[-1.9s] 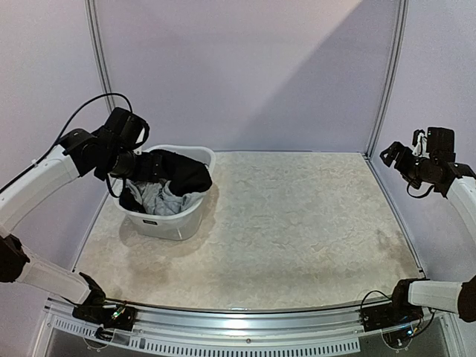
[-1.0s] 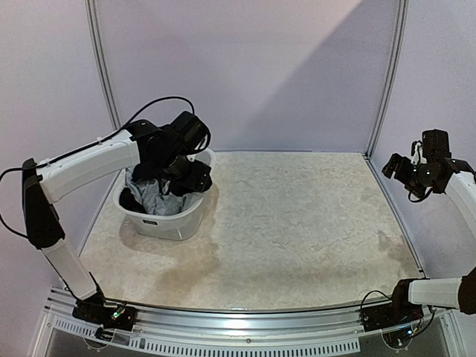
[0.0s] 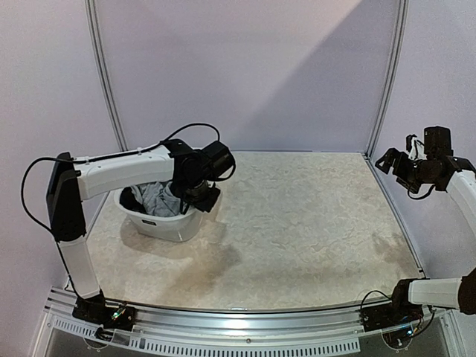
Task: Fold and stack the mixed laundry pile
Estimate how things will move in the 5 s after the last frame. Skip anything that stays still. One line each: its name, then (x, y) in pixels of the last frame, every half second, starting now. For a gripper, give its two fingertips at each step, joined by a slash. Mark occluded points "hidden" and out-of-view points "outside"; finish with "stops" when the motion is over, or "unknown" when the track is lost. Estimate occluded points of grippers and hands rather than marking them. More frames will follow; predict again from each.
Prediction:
white laundry basket: (167, 194) (209, 202) (230, 208) (240, 210) (241, 210) (266, 193) (305, 173) (332, 167) (343, 166) (347, 165) (348, 166)
gray shirt: (160, 196) (190, 208) (207, 212) (215, 214) (219, 214) (243, 190) (282, 162) (310, 154) (322, 152) (326, 151) (328, 152)
black buttoned garment: (185, 173) (223, 186) (237, 196) (244, 200) (247, 199) (271, 180) (308, 159) (335, 152) (348, 150) (352, 150) (354, 152)
robot's left gripper: (199, 202)/(205, 205) (225, 223)/(230, 229) (232, 237)/(235, 248) (225, 217)/(238, 251) (217, 200)/(238, 233) (187, 186)/(215, 211) (161, 187)/(193, 205) (156, 194)/(188, 211) (165, 195)/(196, 213) (168, 195)/(199, 212) (173, 191)/(204, 208)
robot's right gripper: (376, 164)/(397, 178) (357, 163)/(375, 176) (314, 173)/(334, 179) (287, 186)/(306, 188) (287, 192)/(294, 193) (308, 183)/(311, 183) (359, 161)/(362, 162) (379, 160)/(382, 160) (390, 163)/(393, 163) (406, 151)/(416, 153) (390, 139)/(410, 145)

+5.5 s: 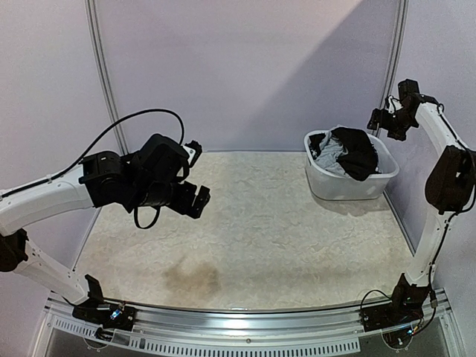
gray shirt: (330, 153) (330, 153) (330, 153) (332, 152) (343, 149) (347, 147) (337, 152) (335, 152) (335, 152) (335, 151) (335, 138)
black buttoned garment: (357, 153) (357, 153) (358, 153) (361, 143) (377, 136) (379, 133) (365, 148) (361, 152) (361, 152) (361, 152) (356, 153)
robot's left gripper: (177, 184)/(208, 198) (176, 184)/(208, 197) (181, 185)/(213, 199) (185, 182)/(217, 195) (195, 177)/(227, 190) (207, 180)/(238, 193) (207, 181)/(238, 194) (203, 183)/(234, 197) (196, 185)/(227, 197) (189, 189)/(221, 200) (180, 185)/(212, 196)
robot's right gripper: (368, 126)/(388, 134) (363, 138)/(375, 143) (366, 137)/(366, 137) (371, 122)/(371, 122) (387, 86)/(387, 86) (391, 78)/(391, 79) (373, 114)/(393, 125) (352, 127)/(376, 137) (337, 160)/(355, 168) (341, 170)/(343, 171) (338, 136)/(338, 136)

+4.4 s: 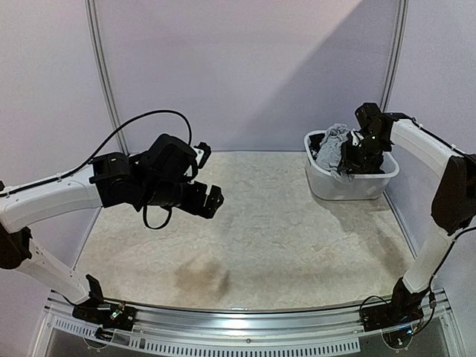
gray shirt: (335, 152) (335, 140) (321, 128) (253, 143) (184, 177) (207, 248) (207, 251) (207, 251) (207, 251) (206, 248) (202, 238)
robot's left gripper: (190, 189)/(222, 200) (182, 186)/(214, 196) (173, 185)/(205, 196) (161, 179)/(194, 189) (124, 175)/(156, 182) (131, 192)/(162, 200) (160, 221)/(189, 231) (171, 220)/(194, 217) (183, 221)/(201, 215) (188, 226)/(201, 221) (200, 220)/(200, 220)
robot's right gripper: (339, 169)/(345, 172) (340, 147)/(340, 147) (327, 91)/(327, 91) (286, 46)/(286, 46) (234, 69)/(234, 69) (292, 192)/(308, 194) (292, 215)/(307, 215) (288, 212)/(305, 212) (288, 210)/(313, 210) (292, 206)/(318, 206) (291, 202)/(317, 202)

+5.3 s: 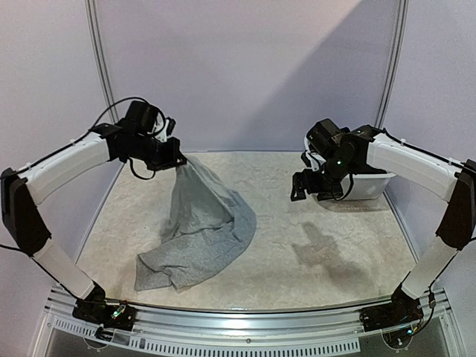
gray shirt: (199, 231) (188, 235) (187, 237) (187, 238) (187, 239) (195, 237) (209, 231) (224, 226) stops
robot's left gripper: (185, 162)/(185, 162) (167, 167)/(167, 167) (162, 168)/(162, 168) (158, 176)/(159, 176) (156, 184)/(156, 184) (152, 182)/(152, 182) (141, 184)/(141, 183) (137, 189)/(137, 189) (137, 183)/(162, 172) (132, 224)/(149, 217) (144, 239)/(155, 234)
robot's right gripper: (292, 199)/(317, 199) (270, 186)/(292, 188) (213, 225)/(230, 216) (188, 270)/(199, 252) (186, 287)/(191, 273) (210, 270)/(210, 270) (283, 209)/(283, 209) (297, 183)/(298, 183) (289, 162)/(307, 158) (300, 211)/(318, 208) (300, 231)/(317, 228)

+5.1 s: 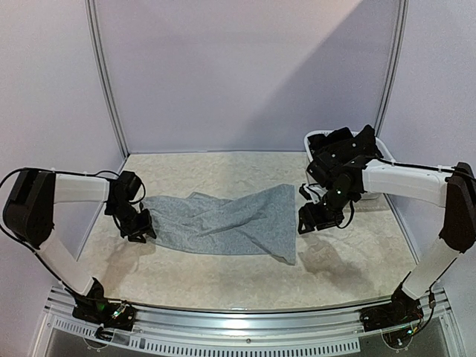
gray shirt: (224, 223) (224, 224) (225, 225) (225, 225) (225, 225) (225, 225) (225, 225) (225, 225) (221, 220) (213, 210) (210, 192)
robot's left gripper: (146, 241)/(156, 237) (154, 237)/(155, 237) (148, 232)/(148, 232) (140, 236)/(152, 229) (146, 239)/(151, 237) (150, 236)/(150, 236) (150, 236)/(150, 236) (150, 237)/(150, 237) (149, 235)/(149, 235) (137, 189)/(137, 189) (121, 135)/(121, 135)
robot's right gripper: (300, 232)/(317, 228) (300, 232)/(317, 229) (300, 234)/(317, 231) (300, 233)/(317, 231) (300, 240)/(317, 238) (288, 262)/(304, 257) (291, 263)/(304, 257) (291, 262)/(299, 257) (295, 257)/(295, 257) (288, 207)/(288, 207) (297, 145)/(297, 145)

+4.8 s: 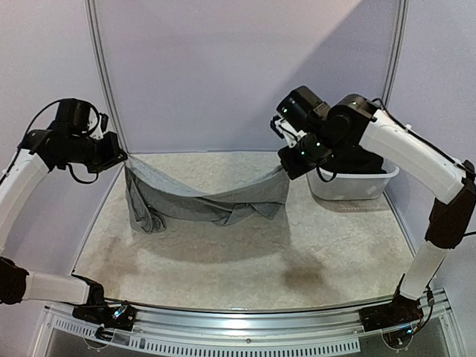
gray shirt: (205, 199) (216, 185) (213, 160) (218, 185) (222, 211) (227, 236) (227, 237) (227, 237) (227, 237) (218, 230) (216, 231)
robot's left gripper: (127, 157)/(127, 157) (113, 112)/(113, 112) (98, 68)/(98, 68) (171, 167)/(182, 158) (163, 169)/(184, 158) (161, 193)/(180, 196) (169, 222)/(182, 228) (174, 232)/(185, 238) (181, 235)/(181, 236) (159, 204)/(160, 204) (163, 217)/(171, 220)
robot's right gripper: (289, 168)/(289, 168) (315, 116)/(315, 116) (346, 83)/(346, 83) (289, 148)/(304, 146) (286, 146)/(305, 146) (290, 202)/(306, 198) (302, 211)/(319, 210) (306, 211)/(322, 210) (308, 213)/(324, 212) (308, 213)/(325, 212) (294, 226)/(310, 223)

